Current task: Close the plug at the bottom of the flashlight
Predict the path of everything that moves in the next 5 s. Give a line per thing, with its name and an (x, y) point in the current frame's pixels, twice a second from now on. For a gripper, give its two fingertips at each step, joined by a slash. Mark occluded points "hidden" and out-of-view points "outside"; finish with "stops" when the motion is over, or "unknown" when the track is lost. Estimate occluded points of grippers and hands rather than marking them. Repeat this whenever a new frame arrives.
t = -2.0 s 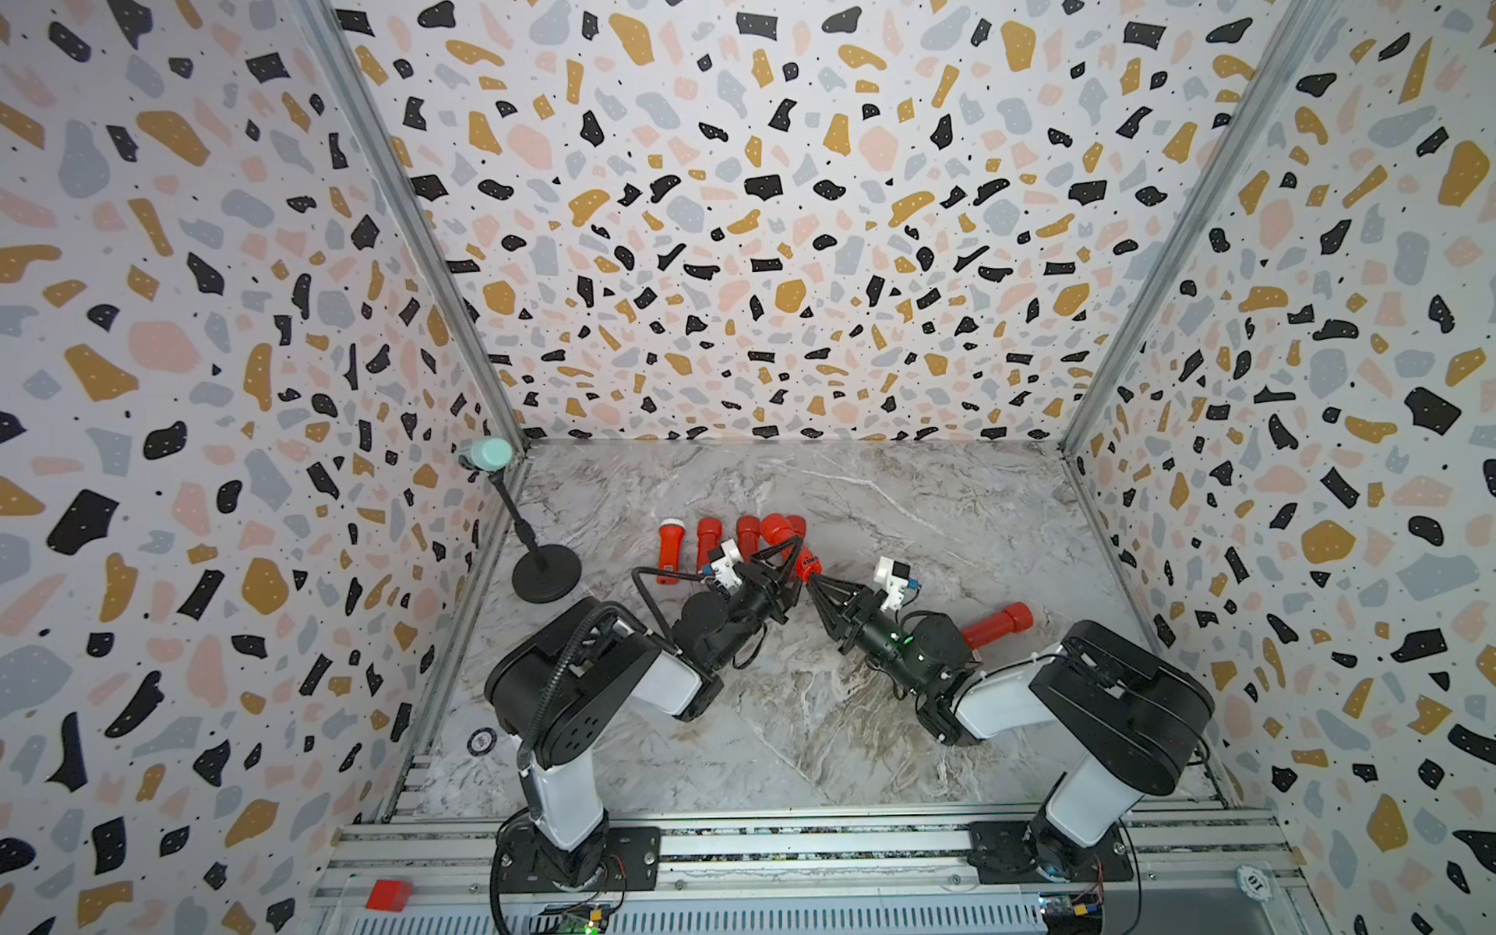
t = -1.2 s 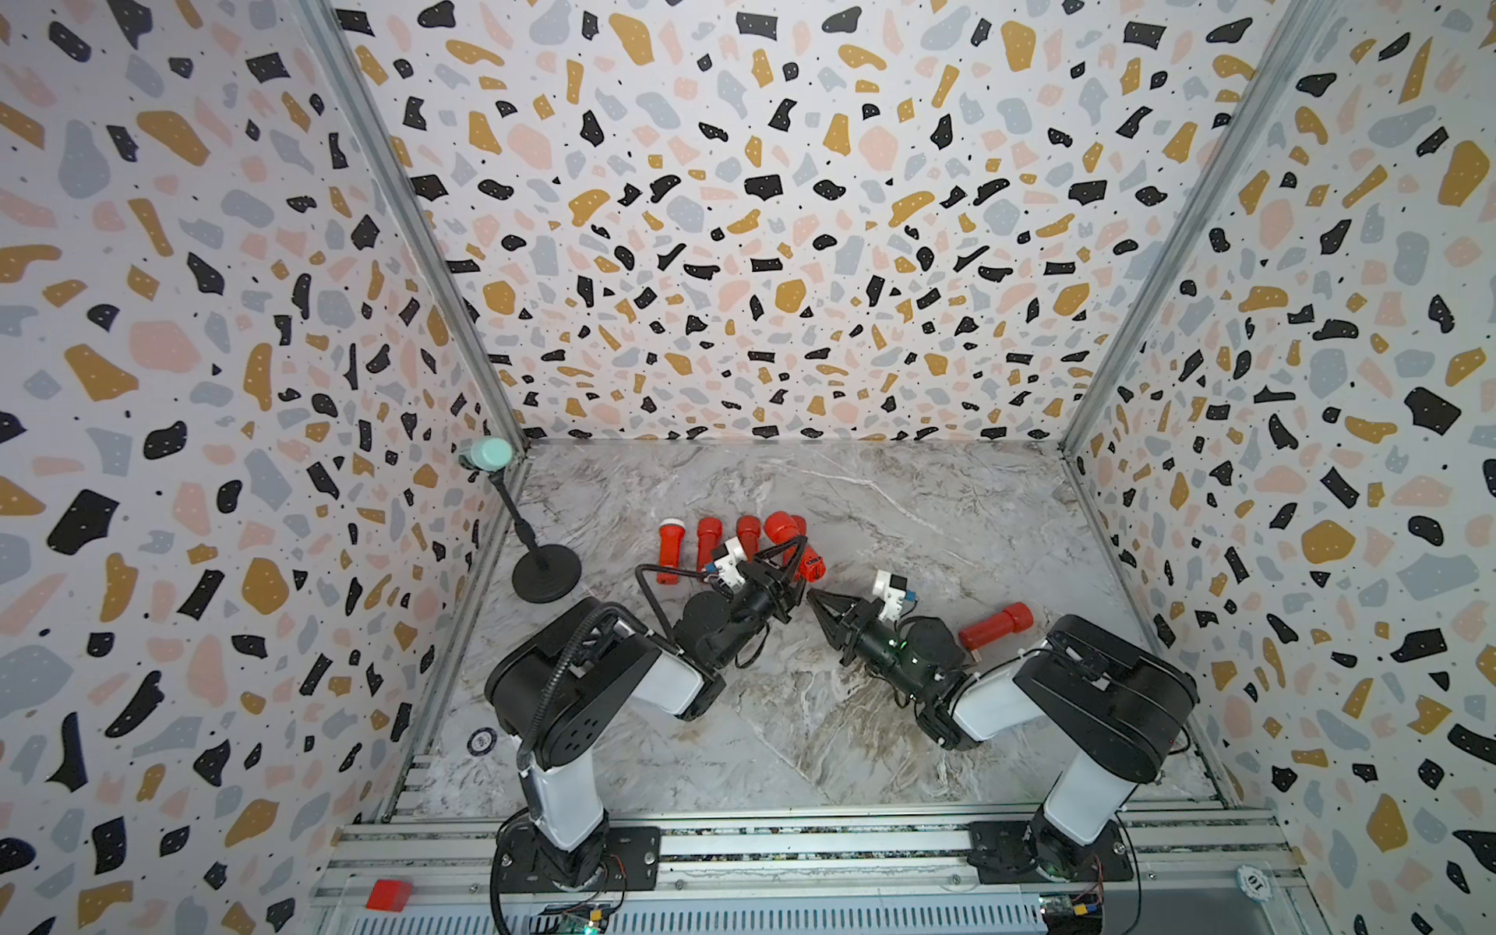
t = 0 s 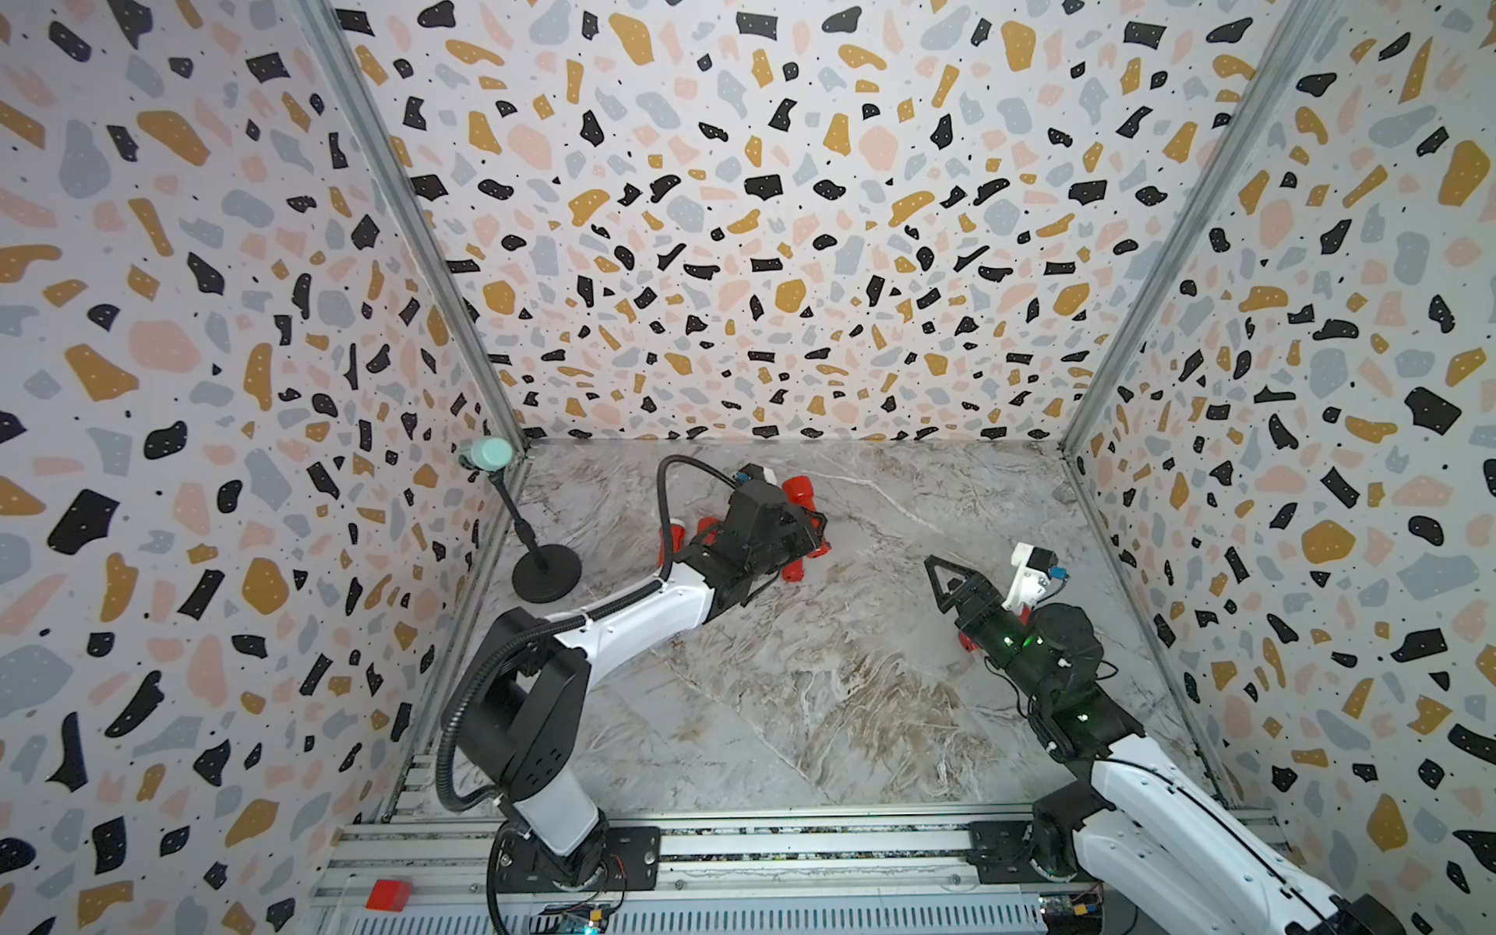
red flashlight: (809, 514) (839, 526) (844, 533) (840, 549) stops
left gripper: (825, 517)/(802, 528) (851, 531)/(827, 533) (856, 542)/(832, 542) (852, 556)/(828, 556) (848, 557)/(822, 557) (844, 554)/(818, 554) (845, 554)/(818, 554) (851, 554)/(816, 554) (864, 543)/(819, 540) (876, 532)/(825, 526) (860, 563)/(802, 552)
right gripper: (928, 559)/(940, 605) (923, 591)/(942, 631) (919, 605)/(940, 643) (921, 607)/(942, 647) (920, 609)/(941, 647) (919, 610)/(940, 647) (918, 610)/(940, 647) (916, 611)/(939, 648) (920, 612)/(939, 648) (937, 611)/(954, 643) (961, 605)/(991, 643)

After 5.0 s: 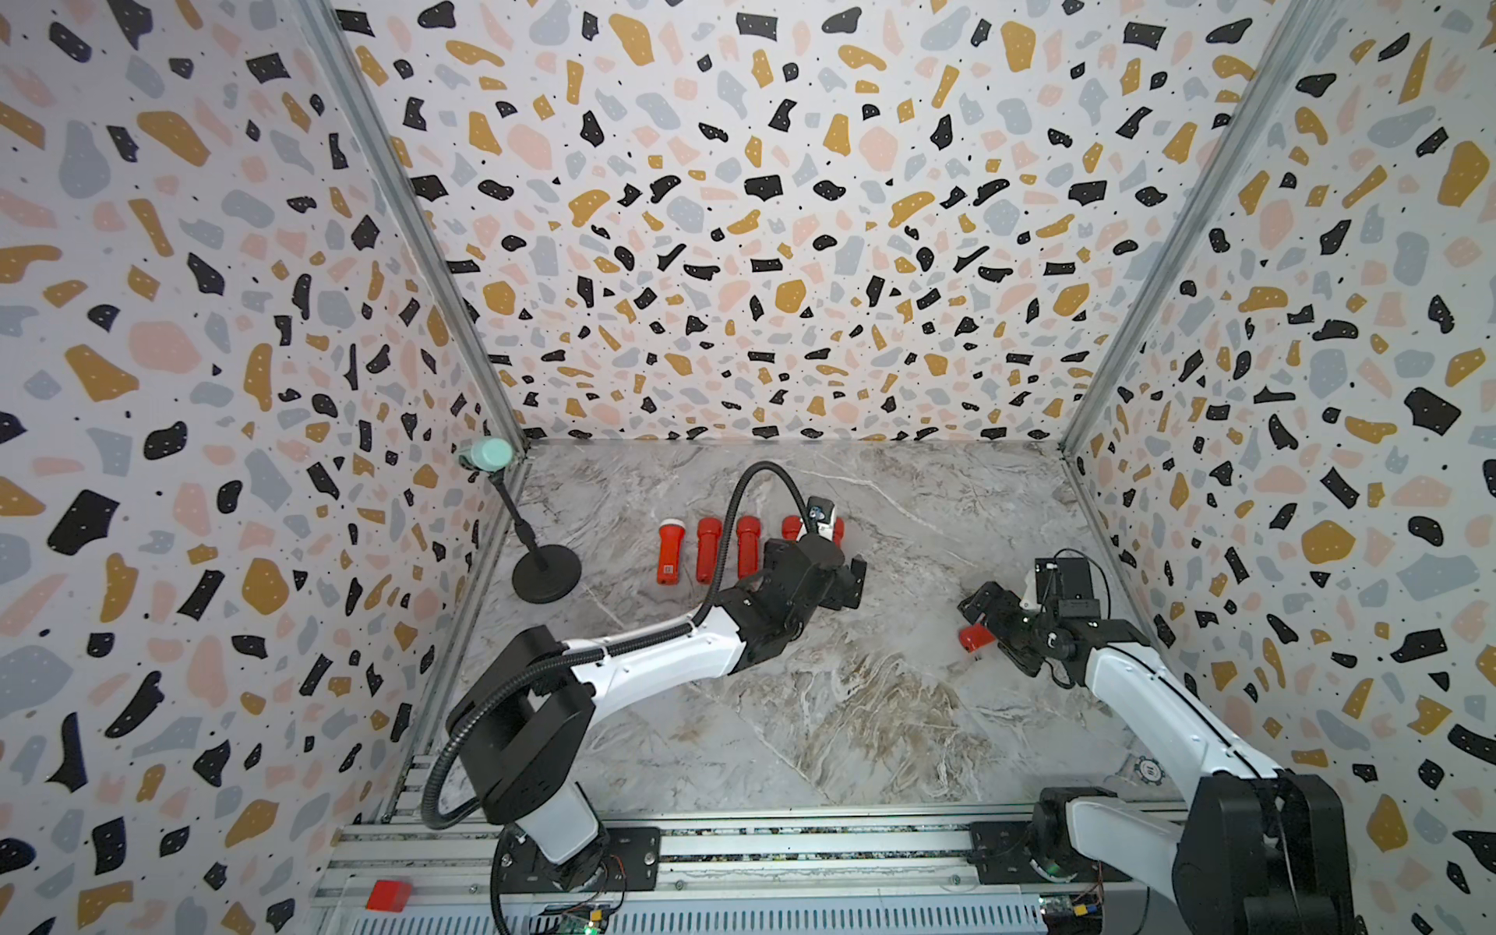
red flashlight: (996, 624) (996, 624) (996, 624) (995, 622) (994, 620) (995, 621) (999, 627) (1000, 629) (999, 604) (991, 584) (958, 584)
left gripper: (860, 563)/(802, 552) (837, 594)/(771, 577) (841, 594)/(769, 582) (845, 597)/(772, 584) (848, 600)/(775, 586) (849, 601)/(776, 587) (849, 601)/(776, 587) (851, 601)/(776, 587) (869, 635)/(803, 601) (889, 664)/(832, 613) (916, 674)/(865, 616)
right gripper: (961, 605)/(991, 643) (968, 601)/(1000, 640) (970, 608)/(1003, 645) (971, 610)/(999, 643) (972, 612)/(994, 641) (972, 616)/(993, 642) (975, 621)/(996, 648) (977, 626)/(996, 652) (976, 604)/(994, 627) (969, 587)/(988, 608) (939, 589)/(959, 612)

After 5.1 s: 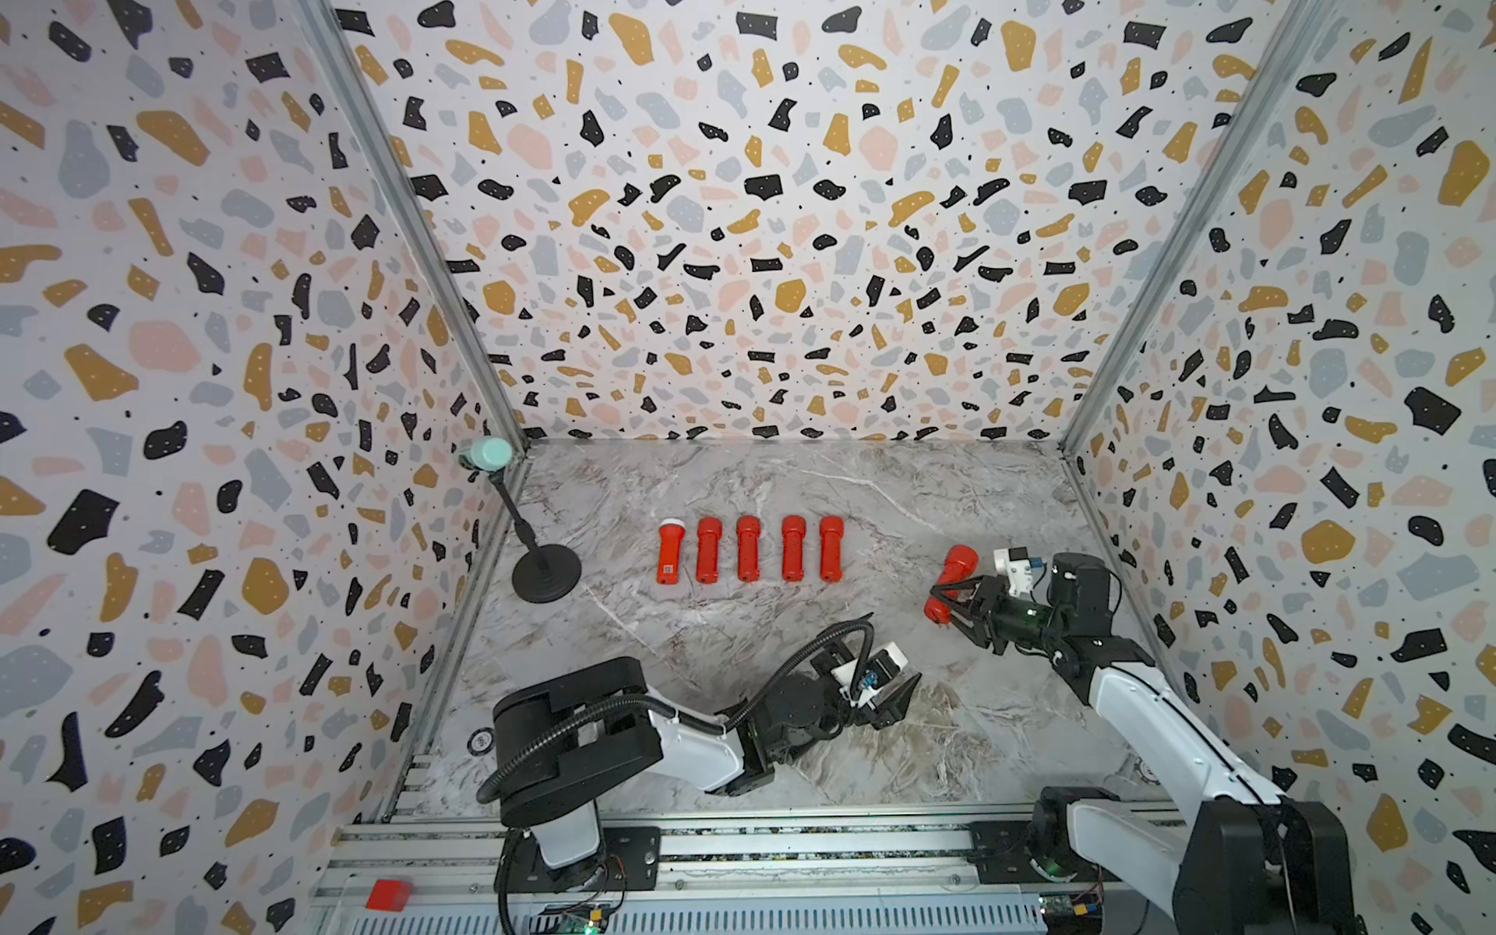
left gripper: (921, 676)/(872, 617) (931, 670)/(880, 612) (933, 669)/(884, 610) (940, 663)/(902, 611) (947, 657)/(921, 612) (953, 653)/(931, 623) (958, 654)/(935, 629) (956, 651)/(934, 626) stops

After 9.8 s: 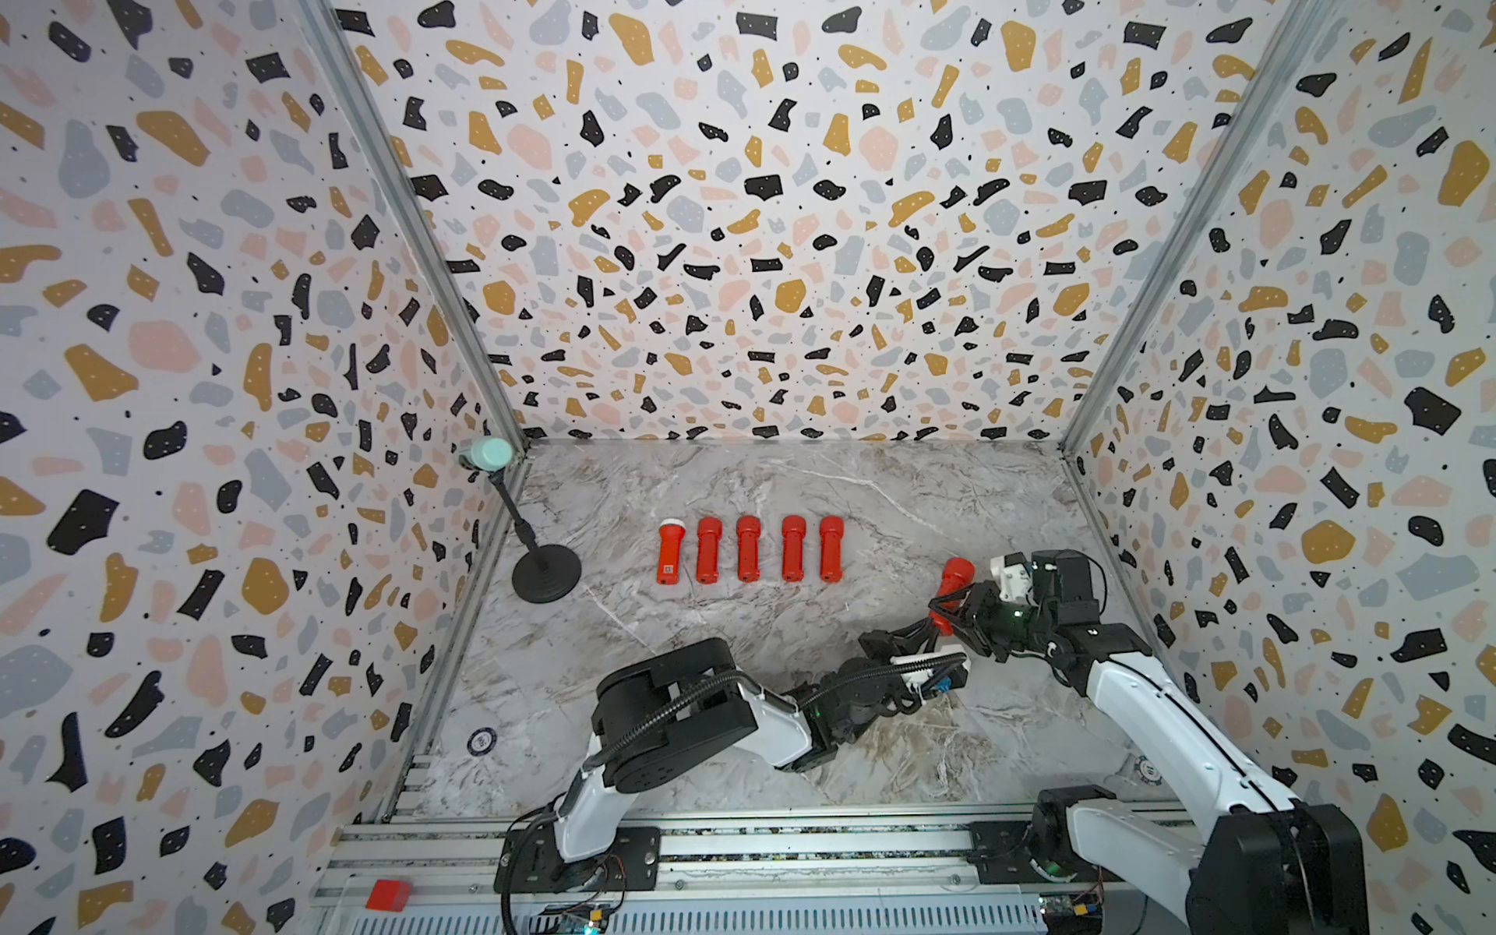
red flashlight: (951, 594) (951, 594) (947, 594) (938, 590) (916, 565) (879, 550) (866, 545) stops
left gripper: (958, 652)/(935, 622) (958, 654)/(935, 622) (956, 657)/(930, 617) (936, 651)/(906, 598) (878, 618)/(844, 567) (802, 577)/(737, 563) (764, 569)/(687, 568) (760, 575)/(682, 573) (760, 575)/(682, 573) (760, 575)/(682, 573) (736, 554)/(666, 556)
right gripper: (930, 603)/(951, 619) (928, 603)/(951, 619) (926, 603)/(947, 619) (918, 600)/(941, 615) (900, 576)/(924, 585) (867, 560)/(890, 565) (853, 554)/(878, 556) (853, 556)/(879, 559) (853, 556)/(879, 559) (851, 554)/(884, 559) (858, 510)/(886, 519)

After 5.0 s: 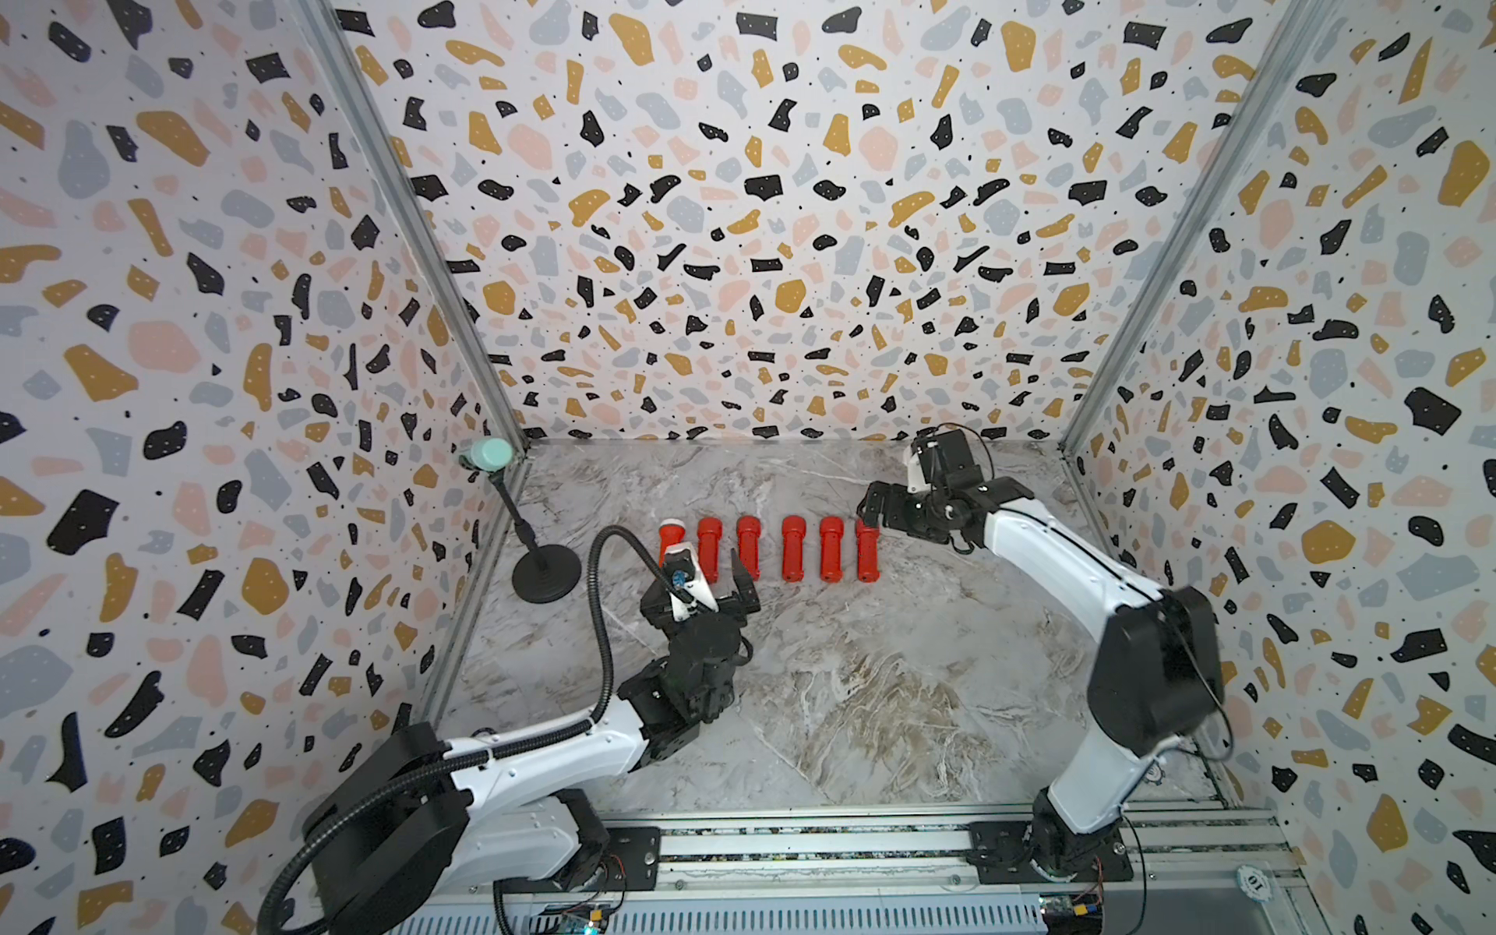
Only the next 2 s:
left gripper: (736, 554)/(666, 556) (640, 529)/(586, 544) (590, 547)/(533, 555) (598, 540)/(537, 549) (614, 575)/(553, 582)
right gripper: (858, 510)/(886, 519) (944, 528)/(969, 564) (984, 577)/(1026, 588) stops

